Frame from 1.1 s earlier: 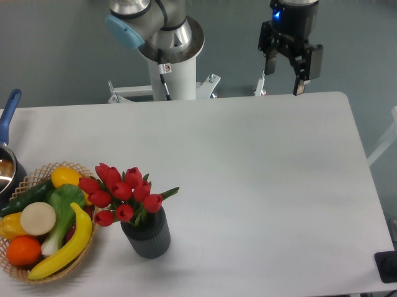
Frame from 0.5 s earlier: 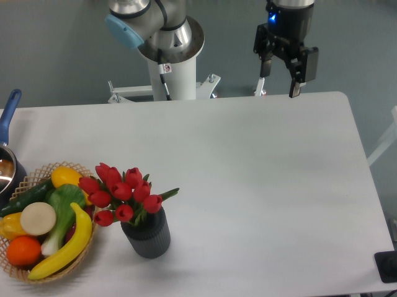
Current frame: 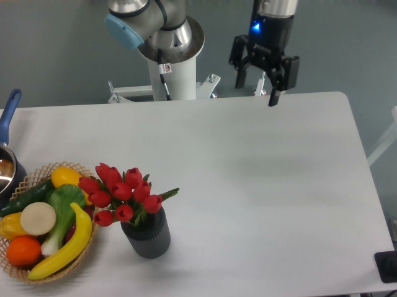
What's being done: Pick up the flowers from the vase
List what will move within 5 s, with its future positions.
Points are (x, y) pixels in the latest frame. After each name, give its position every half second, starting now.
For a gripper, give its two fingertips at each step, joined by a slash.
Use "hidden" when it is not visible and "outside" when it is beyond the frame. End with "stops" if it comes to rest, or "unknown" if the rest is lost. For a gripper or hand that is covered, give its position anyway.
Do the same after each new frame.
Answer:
gripper: (270, 104)/(240, 87) (243, 115)/(207, 100) (207, 133)/(176, 114) (186, 162)/(157, 138) (174, 183)/(147, 158) (164, 198)/(136, 171) (159, 207)/(130, 179) (153, 213)/(126, 185) (149, 222)/(122, 193) (148, 222)/(122, 193) (142, 220)/(124, 200)

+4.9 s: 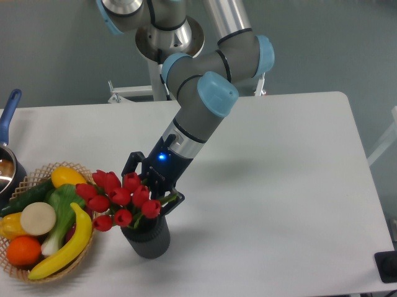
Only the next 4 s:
red tulip bouquet: (122, 201) (117, 203) (112, 202) (110, 198) (112, 187) (120, 171) (119, 159) (116, 148) (116, 141)
gripper: (143, 220)/(124, 199) (139, 218)/(126, 204) (135, 217)/(123, 203) (133, 214)/(121, 199) (130, 207)/(118, 194) (141, 192)/(127, 178) (137, 181)/(123, 167) (132, 174)/(117, 159) (131, 168)/(115, 152)

